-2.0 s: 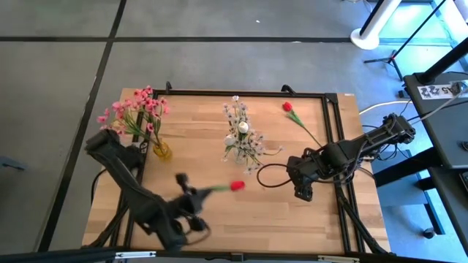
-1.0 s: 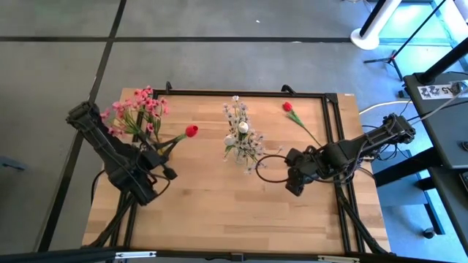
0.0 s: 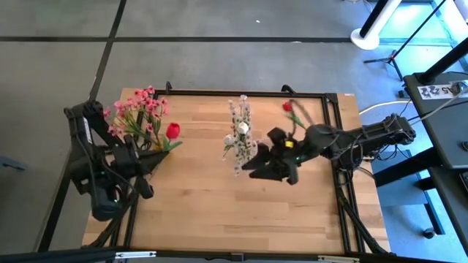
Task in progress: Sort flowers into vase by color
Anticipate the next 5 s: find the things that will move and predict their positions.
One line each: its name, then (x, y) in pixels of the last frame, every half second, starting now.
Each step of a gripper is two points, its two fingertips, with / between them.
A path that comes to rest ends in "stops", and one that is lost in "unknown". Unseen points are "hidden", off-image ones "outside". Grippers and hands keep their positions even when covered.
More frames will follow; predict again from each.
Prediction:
red tulip with green stem: (163, 150) (160, 167) (205, 156) (234, 147) (237, 143) (235, 146) (232, 151) (224, 157) (210, 164) (181, 162) (165, 154)
robot's left gripper: (168, 151)/(168, 151) (160, 170)/(160, 170) (201, 163)/(201, 163) (227, 146)/(227, 147) (231, 145)/(232, 145) (232, 148)/(232, 149) (232, 150)/(232, 154) (234, 159)/(234, 164) (228, 162)/(228, 162) (184, 156)/(184, 156) (172, 147)/(172, 147)
robot's right gripper: (249, 176)/(242, 169) (257, 146)/(250, 131) (249, 145)/(247, 128) (240, 147)/(240, 131) (236, 145)/(236, 138) (235, 145)/(235, 139) (233, 145)/(233, 145) (229, 154)/(229, 154) (227, 153)/(227, 143) (240, 144)/(240, 126) (237, 142)/(238, 126)

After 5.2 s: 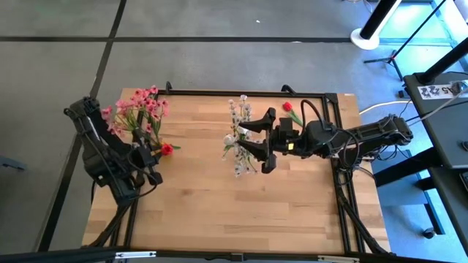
red tulip with green stem: (164, 151) (161, 142) (158, 139) stops
red tulip with green stem: (302, 125) (302, 125) (302, 125) (302, 125) (302, 125) (302, 125) (302, 125) (302, 125) (296, 123) (288, 120) (266, 69)
robot's left gripper: (172, 146)/(172, 146) (169, 138)/(169, 139) (161, 133)/(163, 136) (153, 143)/(156, 149) (151, 155)/(152, 162) (152, 160)/(146, 167) (172, 131)/(171, 141) (189, 125)/(191, 133) (191, 114)/(194, 121) (192, 110)/(195, 117) (205, 122)/(208, 135)
robot's right gripper: (237, 140)/(239, 124) (237, 138)/(239, 123) (237, 139)/(238, 125) (236, 140)/(238, 126) (239, 138)/(241, 124) (269, 108)/(277, 100) (291, 112)/(303, 112) (288, 109)/(298, 109) (289, 118)/(296, 116) (282, 106)/(282, 106) (268, 54)/(268, 54)

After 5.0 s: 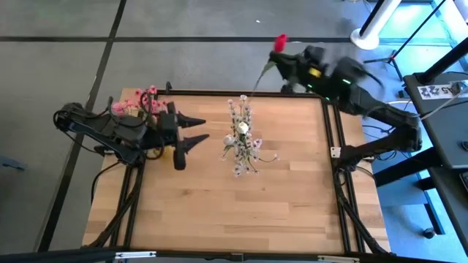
red tulip with green stem: (266, 69) (252, 96) (238, 123) (227, 140) (222, 142) (197, 147) (173, 152) (163, 160) (175, 171) (193, 181) (195, 153)
robot's left gripper: (205, 122)/(208, 135) (212, 123)/(216, 137) (221, 128)/(225, 140) (231, 134)/(234, 143) (226, 140)/(227, 140) (188, 148)/(188, 148) (167, 147)/(167, 147) (177, 161)/(177, 161) (185, 166)/(185, 166) (207, 187)/(207, 187) (206, 148)/(206, 148)
robot's right gripper: (268, 54)/(268, 54) (249, 91)/(249, 90) (226, 128)/(226, 128) (223, 133)/(223, 132) (223, 136)/(221, 128) (240, 137)/(232, 114) (230, 131)/(228, 112) (229, 120)/(230, 102) (228, 123)/(229, 105) (230, 146)/(226, 127) (243, 160)/(240, 140)

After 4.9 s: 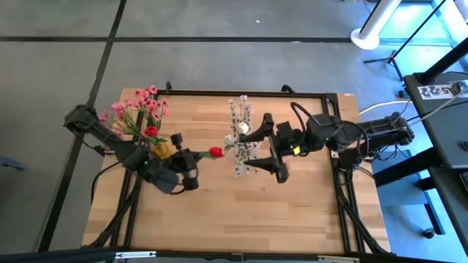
red tulip with green stem: (155, 140) (154, 140) (152, 140) (150, 140) (149, 140) (149, 140) (147, 141) (145, 143) (143, 146) stops
red tulip with green stem: (197, 156) (183, 141) (172, 130) (167, 125) (166, 125) (165, 130) (162, 136) (163, 143) (159, 148) (159, 145) (159, 143)
robot's left gripper: (206, 154)/(206, 154) (194, 131)/(194, 131) (180, 121)/(180, 121) (175, 118)/(175, 118) (173, 119)/(175, 120) (172, 126)/(174, 129) (165, 136)/(169, 144) (164, 141)/(168, 149) (161, 144)/(163, 152) (157, 136)/(161, 144) (154, 141)/(155, 150)

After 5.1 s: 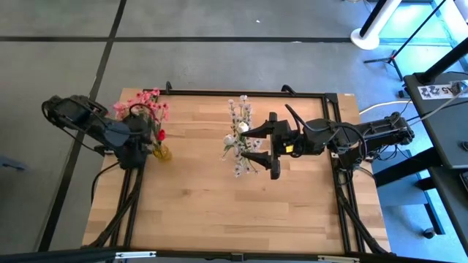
robot's left gripper: (152, 144)/(153, 153) (158, 171)/(151, 179) (143, 221)/(142, 221) (135, 230)/(134, 230) (142, 222)/(142, 222) (149, 212)/(149, 212) (136, 225)/(135, 225) (156, 213)/(155, 213) (168, 200)/(167, 201) (171, 198)/(170, 198) (166, 195)/(166, 195)
robot's right gripper: (241, 154)/(242, 135) (241, 148)/(242, 133) (242, 143)/(242, 140) (242, 139)/(242, 138) (241, 134)/(241, 134) (243, 133)/(243, 133) (243, 129)/(243, 129) (243, 129)/(243, 128) (243, 129)/(243, 129) (245, 129)/(245, 128) (246, 132)/(246, 132)

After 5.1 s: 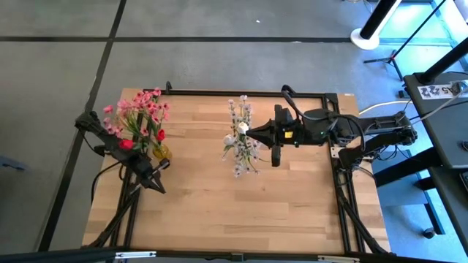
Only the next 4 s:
robot's right gripper: (246, 133)/(246, 133) (256, 135)/(256, 134) (283, 138)/(283, 138) (302, 149)/(302, 149) (300, 167)/(300, 167) (293, 165)/(293, 165) stops

